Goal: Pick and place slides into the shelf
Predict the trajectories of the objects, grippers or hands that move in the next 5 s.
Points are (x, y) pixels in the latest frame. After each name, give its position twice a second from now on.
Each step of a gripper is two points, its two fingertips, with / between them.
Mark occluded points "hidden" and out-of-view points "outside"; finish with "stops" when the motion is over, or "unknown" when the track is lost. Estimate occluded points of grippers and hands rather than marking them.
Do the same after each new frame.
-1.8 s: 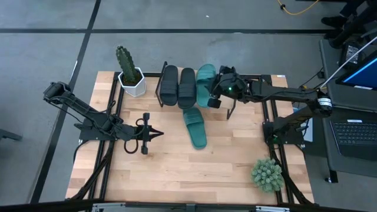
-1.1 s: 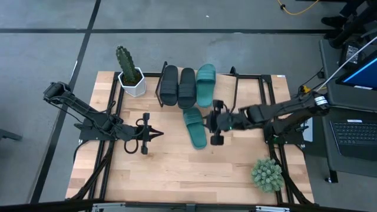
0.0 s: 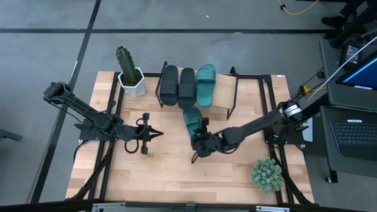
teal slide sandal: (195, 128) (195, 128) (195, 128) (195, 128) (195, 128) (195, 128) (195, 128) (194, 128) (191, 131) (194, 141) (199, 137)
robot's right gripper: (193, 135)/(193, 130) (192, 128)/(192, 124) (194, 128)/(194, 124) (194, 125)/(194, 121) (194, 125)/(194, 120) (193, 123)/(193, 119) (193, 123)/(193, 119) (193, 122)/(193, 121) (191, 122)/(191, 122) (194, 132)/(194, 131) (199, 130)/(199, 130)

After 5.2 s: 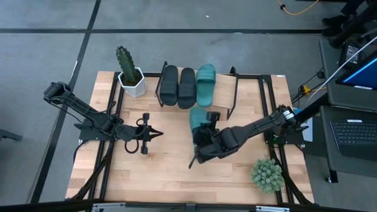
teal slide sandal: (201, 132) (206, 119) (206, 117) (209, 111) (215, 97) (221, 83) (228, 83) (228, 85) (224, 86) stops
robot's right gripper: (201, 125)/(201, 124) (207, 109)/(208, 109) (207, 108)/(207, 108) (207, 105)/(207, 105) (212, 88)/(213, 87) (222, 74)/(222, 74) (228, 74)/(228, 73) (224, 79)/(224, 78) (221, 79)/(221, 79) stops

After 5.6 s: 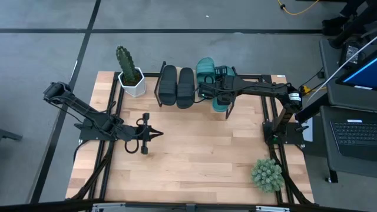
robot's right gripper: (221, 84)/(221, 78) (220, 84)/(220, 76) (210, 91)/(211, 82) (204, 105)/(205, 96) (205, 108)/(205, 100) (203, 105)/(204, 97) (203, 104)/(203, 96) (203, 100)/(203, 98) (201, 100)/(201, 99) (200, 101)/(200, 101) (200, 103)/(200, 99)

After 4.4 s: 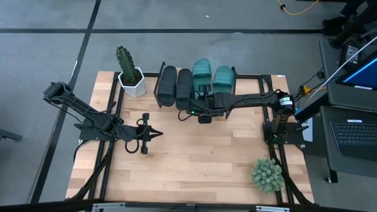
robot's right gripper: (200, 101)/(200, 101) (200, 103)/(200, 99) (200, 103)/(200, 99) (200, 100)/(201, 95) (211, 95)/(211, 90) (217, 88)/(218, 83) (219, 87)/(220, 83) (220, 86)/(221, 82) (221, 86)/(221, 82) (221, 85)/(221, 81) (223, 84)/(224, 80)

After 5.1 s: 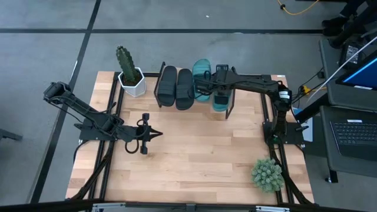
robot's left gripper: (163, 134)/(163, 134) (163, 134)/(163, 134) (163, 134)/(163, 134) (163, 134)/(163, 134) (165, 132)/(165, 132) (159, 130)/(159, 130) (154, 118)/(154, 118) (151, 113)/(151, 113) stops
robot's right gripper: (223, 84)/(223, 80) (221, 81)/(221, 81) (219, 82)/(219, 80) (215, 81)/(215, 81) (214, 84)/(214, 84) (210, 102)/(210, 102) (216, 117)/(216, 117) (223, 123)/(222, 123) (233, 120)/(233, 120) (241, 119)/(241, 119) (237, 124)/(237, 124)

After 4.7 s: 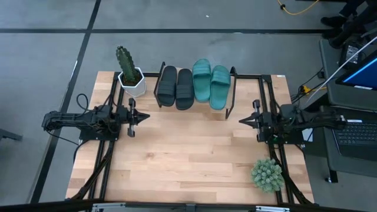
robot's right gripper: (239, 121)/(239, 121) (238, 126)/(238, 126) (241, 134)/(241, 133) (244, 139)/(244, 139) (245, 137)/(245, 136) (237, 126)/(237, 125) stops

